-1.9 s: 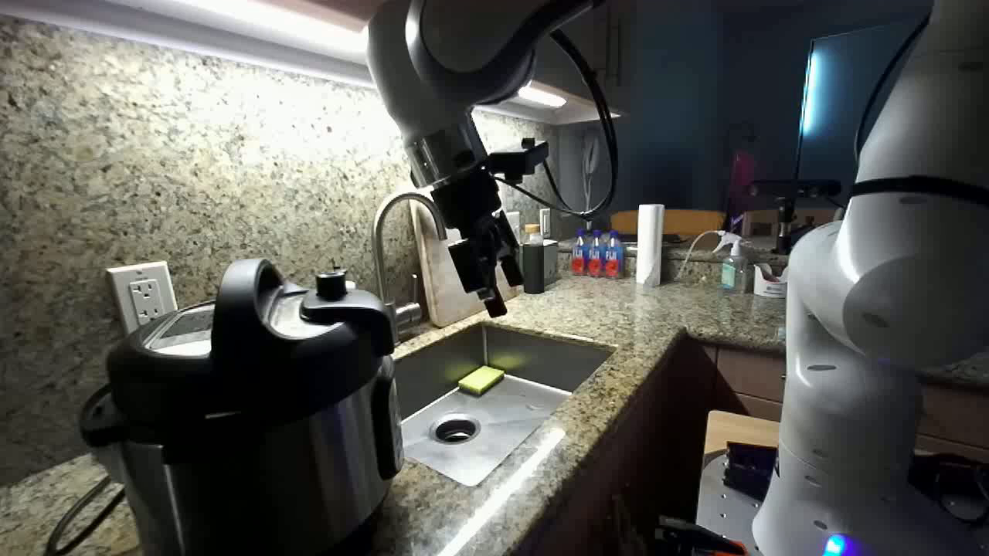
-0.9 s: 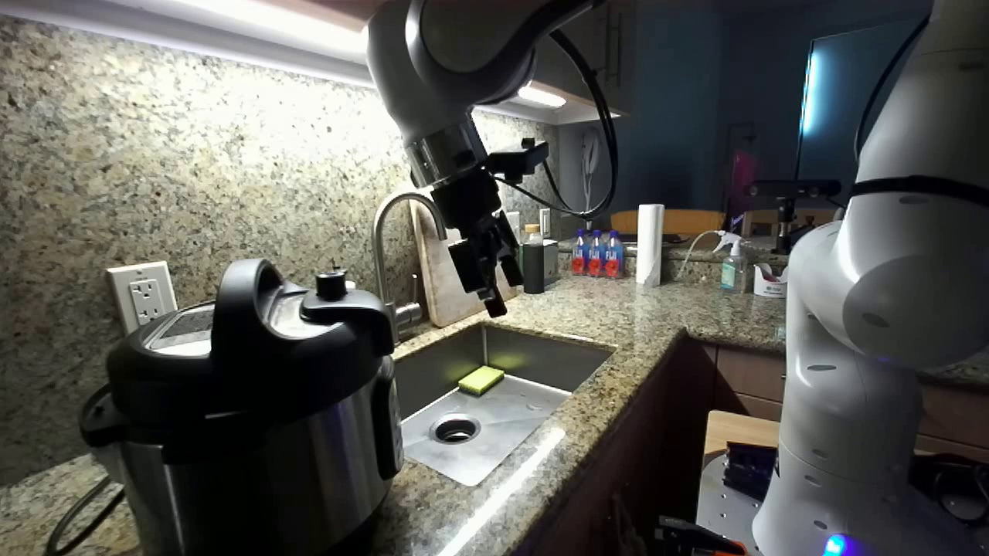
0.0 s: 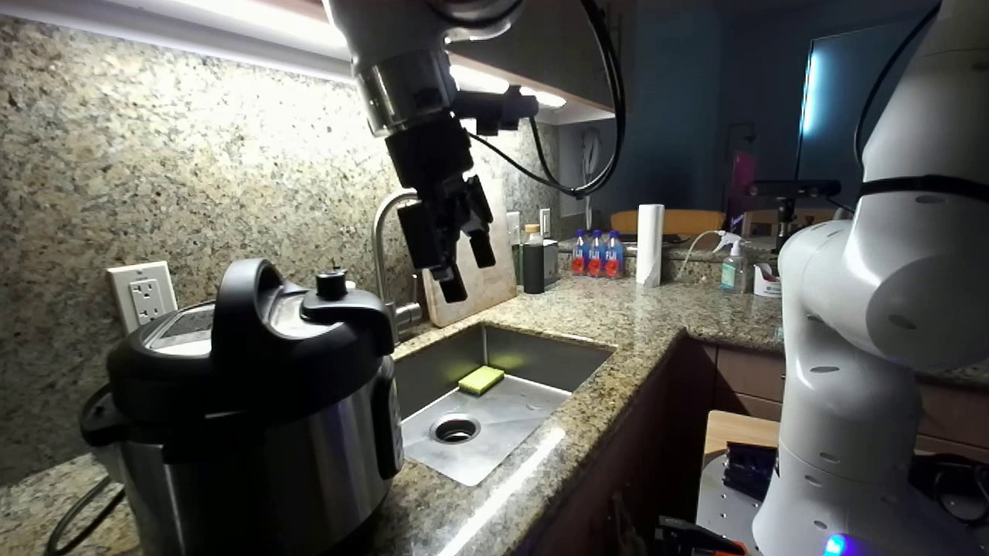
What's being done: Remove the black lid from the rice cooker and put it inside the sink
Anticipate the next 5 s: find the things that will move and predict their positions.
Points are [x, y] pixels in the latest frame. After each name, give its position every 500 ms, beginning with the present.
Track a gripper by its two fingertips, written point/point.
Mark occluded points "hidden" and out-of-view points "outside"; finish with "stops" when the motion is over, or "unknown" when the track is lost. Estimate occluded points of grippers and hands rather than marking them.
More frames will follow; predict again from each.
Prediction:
gripper: [488, 268]/[460, 301] [455, 232]/[406, 264] [390, 259]/[279, 290] [302, 285]/[144, 292] [249, 287]/[92, 278] [277, 282]/[148, 284] [309, 263]/[198, 271] [325, 271]/[226, 283] [327, 295]/[235, 312] [291, 309]/[244, 317] [281, 311]/[254, 316]

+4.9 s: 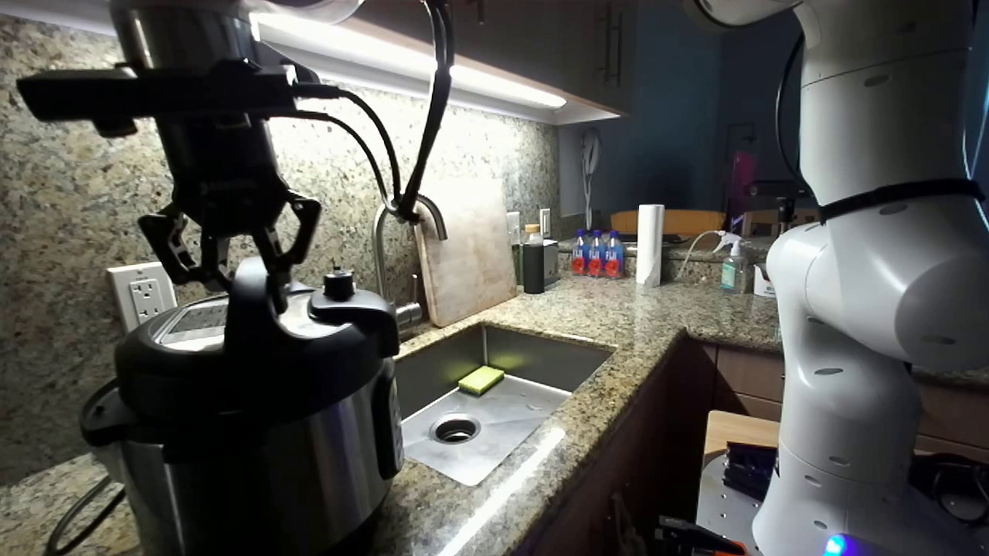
black rice cooker lid: [255, 347] [248, 337] [246, 324] [246, 306] [247, 269] [254, 243] [281, 243] [308, 246] [335, 249] [388, 251] [439, 256]
steel inner pot: [257, 415] [257, 413] [255, 406] [255, 395] [253, 372] [253, 372] [254, 386] [255, 401] [257, 415] stops
gripper: [281, 311]/[254, 316] [278, 300]/[252, 304] [270, 291]/[265, 292] [268, 276]/[263, 276] [269, 245]/[264, 245] [279, 220]/[275, 220] [297, 215]/[293, 215] [326, 218]/[322, 218] [350, 228]/[347, 229] [396, 227]/[393, 227] [447, 237]/[445, 237]

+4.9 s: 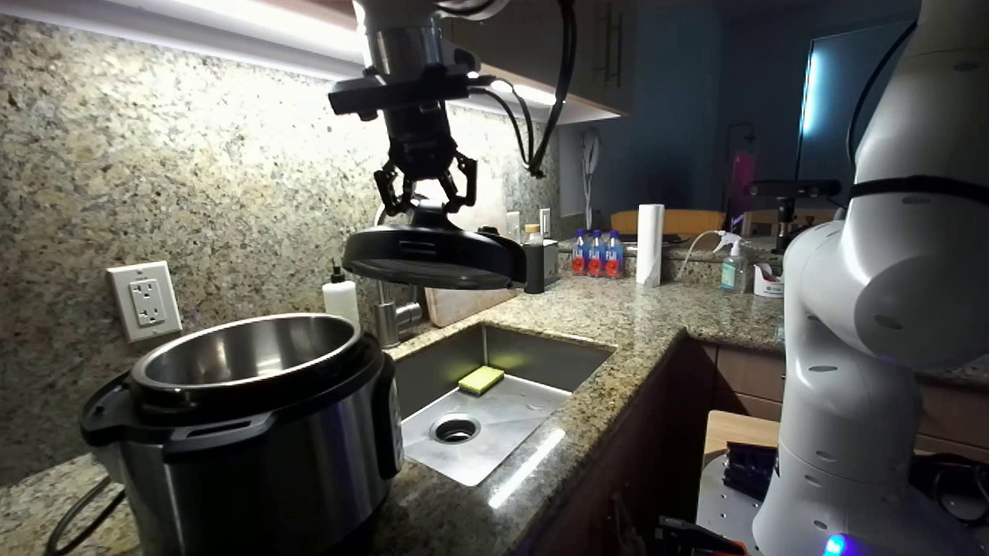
black rice cooker lid: [434, 253] [472, 275] [470, 297] [468, 313] [465, 321] [461, 326] [462, 328] [463, 331] [467, 339] [485, 346] [503, 354]
gripper: [440, 234]/[438, 235] [479, 256]/[477, 257] [487, 278]/[485, 278] [486, 294]/[484, 294] [480, 303]/[478, 303] [477, 307]/[475, 307] [477, 309]/[475, 309] [476, 311]/[474, 311] [480, 323]/[479, 323] [488, 334]/[487, 334] [516, 344]/[515, 344]

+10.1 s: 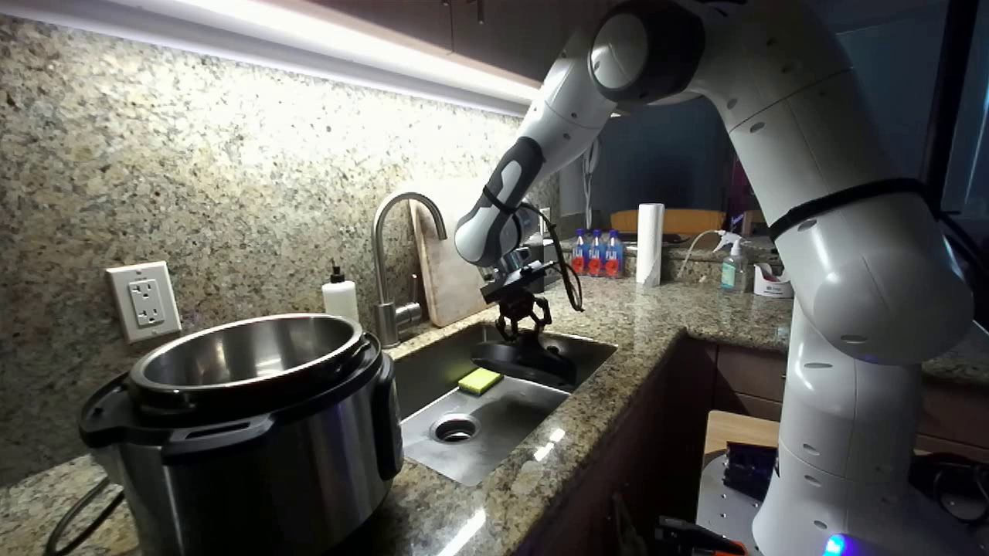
black rice cooker lid: [524, 361] [524, 361] [524, 361] [525, 369] [527, 377] [504, 404] [481, 415] [485, 413] [497, 419] stops
gripper: [538, 344]/[538, 345] [538, 344]/[538, 345] [538, 344]/[538, 345] [538, 345]/[537, 345] [542, 358]/[539, 359] [514, 382]/[511, 384] [498, 392]/[495, 394] [500, 392]/[497, 394] [509, 393]/[498, 401] [514, 372]/[487, 390] [512, 357]/[478, 378]

